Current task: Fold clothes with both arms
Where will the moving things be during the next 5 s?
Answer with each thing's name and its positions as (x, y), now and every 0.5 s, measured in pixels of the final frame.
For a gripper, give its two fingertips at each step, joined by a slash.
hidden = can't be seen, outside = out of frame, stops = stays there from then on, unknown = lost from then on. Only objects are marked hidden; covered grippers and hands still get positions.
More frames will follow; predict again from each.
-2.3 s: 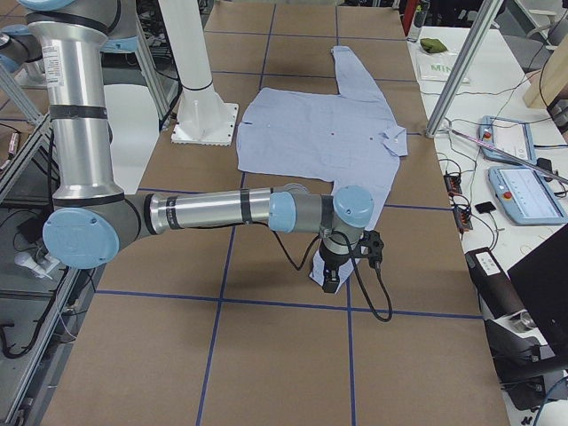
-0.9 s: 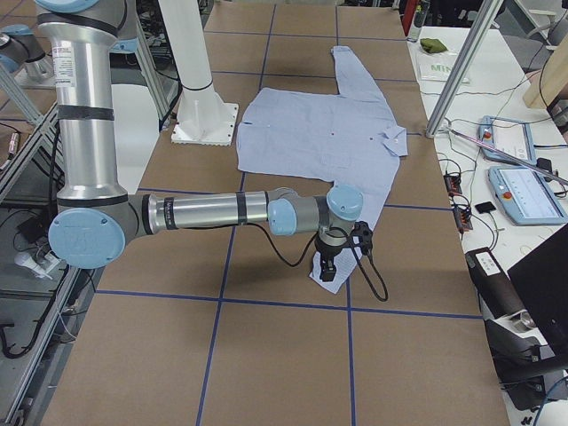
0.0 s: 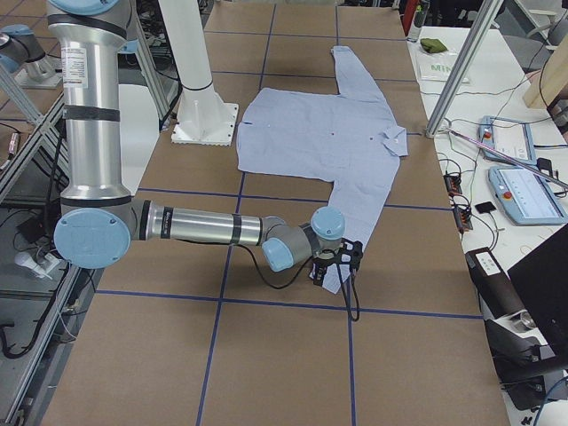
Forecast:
light blue shirt: (330, 149) (330, 149) (330, 149) (330, 149) (330, 149) (330, 149) (329, 145) (328, 141) (326, 138) (324, 134) (323, 132)
robot's right gripper: (324, 259)/(319, 280) (320, 265)/(314, 283) (317, 267)/(310, 284) (315, 268)/(309, 283) (316, 268)/(311, 282) (316, 271)/(315, 274) (327, 248)/(327, 248) (352, 189)/(352, 189) (360, 134)/(360, 135) (357, 100)/(357, 100) (357, 95)/(357, 95)

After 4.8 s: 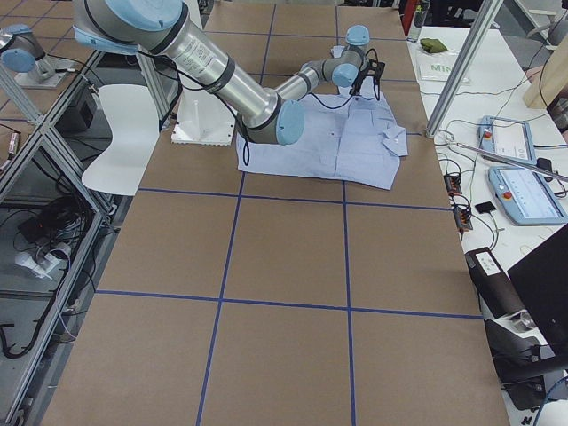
robot's left gripper: outside outside (347, 1)/(346, 7) (346, 18)/(347, 23) (339, 33)/(343, 38) (335, 42)/(338, 46) (334, 46)/(336, 49) (337, 48)/(337, 48) (345, 47)/(345, 47) (358, 56)/(358, 56) (355, 92)/(355, 92)
robot's right gripper: (357, 96)/(357, 96) (355, 94)/(355, 95) (353, 79)/(347, 93) (365, 89)/(358, 106) (368, 115)/(360, 133) (369, 123)/(363, 141) (369, 125)/(362, 143) (369, 126)/(362, 145) (370, 132)/(363, 150) (370, 152)/(363, 173) (368, 164)/(360, 185)

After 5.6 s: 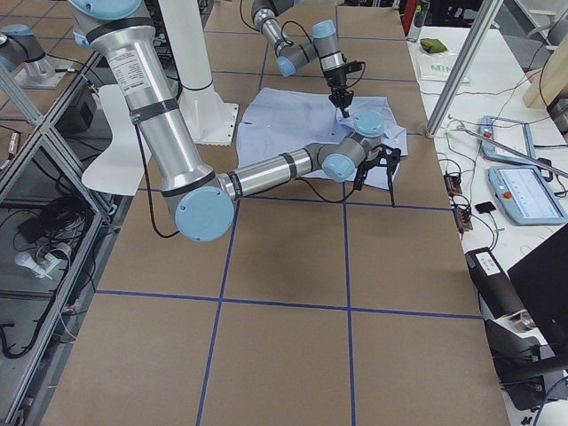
robot's left gripper: (347, 118)/(347, 118) (339, 128)/(339, 128) (334, 127)/(343, 127) (321, 102)/(326, 103) (324, 78)/(326, 79) (327, 75)/(328, 76) (327, 75)/(328, 77) (327, 76)/(328, 78) (327, 76)/(328, 78) (325, 75)/(327, 77) (314, 74)/(317, 76)
robot's right gripper: (367, 166)/(360, 188) (366, 167)/(358, 189) (362, 166)/(355, 187) (328, 145)/(318, 164) (276, 144)/(262, 159) (254, 155)/(239, 168) (248, 161)/(233, 172) (247, 163)/(235, 173) (245, 166)/(239, 171) (243, 167)/(242, 167) (243, 173)/(242, 173)

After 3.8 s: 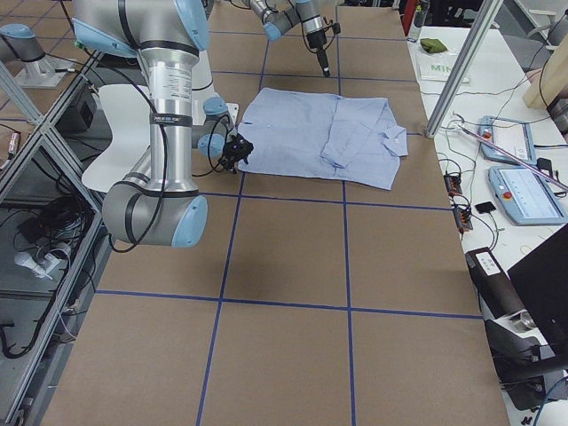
robot's left gripper: (327, 76)/(328, 78) (327, 76)/(328, 78) (322, 74)/(325, 76) (300, 77)/(303, 79) (276, 86)/(280, 89) (271, 89)/(274, 93) (268, 91)/(272, 96) (268, 90)/(271, 95) (265, 91)/(268, 96) (264, 92)/(266, 96) (264, 94)/(264, 94)

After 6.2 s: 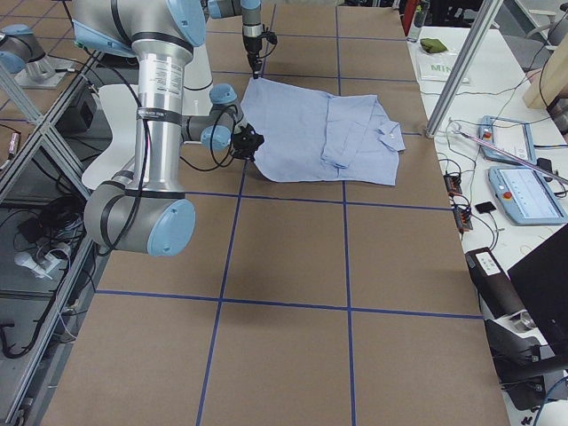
light blue shirt: (322, 135) (332, 135) (342, 136) (348, 136) (353, 136) (357, 137) stops
robot's left gripper: (257, 80)/(257, 80) (276, 67)/(276, 67) (302, 62)/(302, 62) (334, 64)/(334, 64) (356, 68)/(356, 68) (370, 81)/(370, 81) (378, 86)/(379, 86) (382, 84)/(384, 84) (385, 75)/(392, 79) (384, 71)/(394, 76) (382, 69)/(391, 73)
robot's right gripper: (253, 161)/(253, 161) (273, 143)/(273, 144) (300, 133)/(300, 133) (321, 125)/(321, 125) (342, 130)/(341, 131) (360, 147)/(360, 147) (373, 156)/(373, 157) (381, 165)/(381, 166) (386, 173)/(385, 173) (387, 174)/(385, 177) (390, 156)/(375, 171)

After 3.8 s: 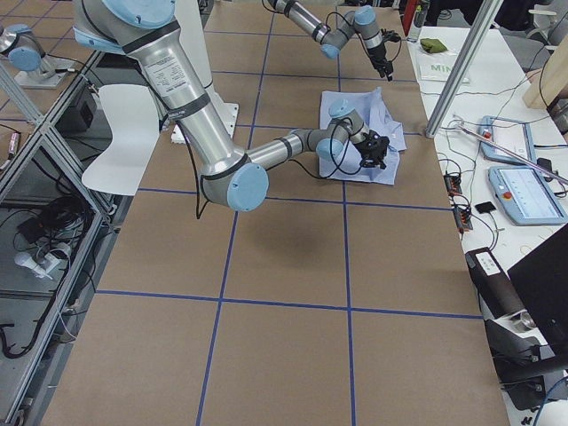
light blue shirt: (359, 138) (359, 138) (359, 138) (359, 138) (359, 138) (359, 138) (359, 138) (359, 138) (354, 140) (344, 144) (306, 148)
robot's left gripper: (384, 78)/(390, 81) (384, 72)/(394, 76) (383, 70)/(393, 75) (380, 68)/(389, 72) (377, 67)/(386, 70) (377, 66)/(386, 70) (376, 66)/(385, 70) (375, 66)/(385, 70) (375, 66)/(384, 70) (370, 65)/(378, 67) (356, 62)/(361, 63)
robot's right gripper: (384, 168)/(384, 168) (385, 176)/(385, 177) (391, 167)/(383, 176) (369, 156)/(353, 172) (336, 161)/(320, 176) (331, 167)/(316, 181) (329, 168)/(316, 181) (327, 171)/(316, 181) (322, 170)/(321, 171) (300, 158)/(300, 158) (239, 141)/(238, 141)

